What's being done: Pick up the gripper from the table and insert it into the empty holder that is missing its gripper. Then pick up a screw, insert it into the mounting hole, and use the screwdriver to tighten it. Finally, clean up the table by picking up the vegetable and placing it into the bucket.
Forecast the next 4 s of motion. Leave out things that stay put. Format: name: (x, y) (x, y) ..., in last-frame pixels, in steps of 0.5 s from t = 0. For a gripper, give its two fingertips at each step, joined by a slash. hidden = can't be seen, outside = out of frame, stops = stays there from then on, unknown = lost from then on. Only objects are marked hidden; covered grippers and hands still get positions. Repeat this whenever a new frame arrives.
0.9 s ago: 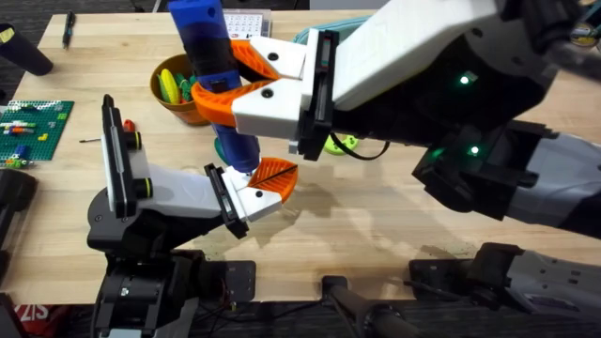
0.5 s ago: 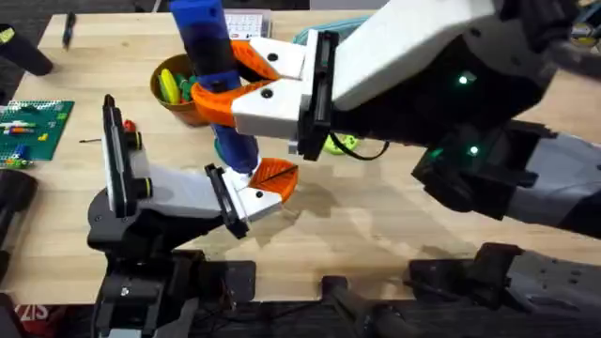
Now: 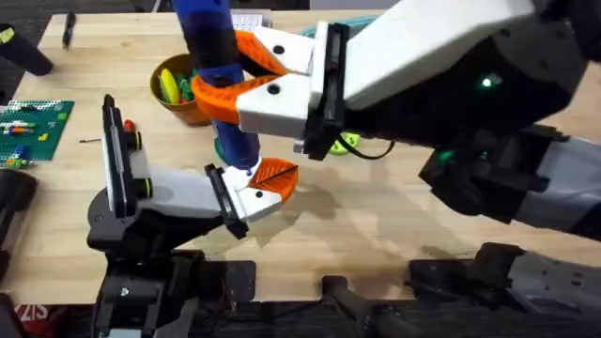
blue electric screwdriver: (220, 72) (218, 72) (214, 75) (210, 80) (212, 84) stops
right gripper: (193, 81)/(206, 41) (193, 83)/(204, 40) (189, 86)/(201, 40) (186, 91)/(197, 45) (188, 93)/(198, 49) stops

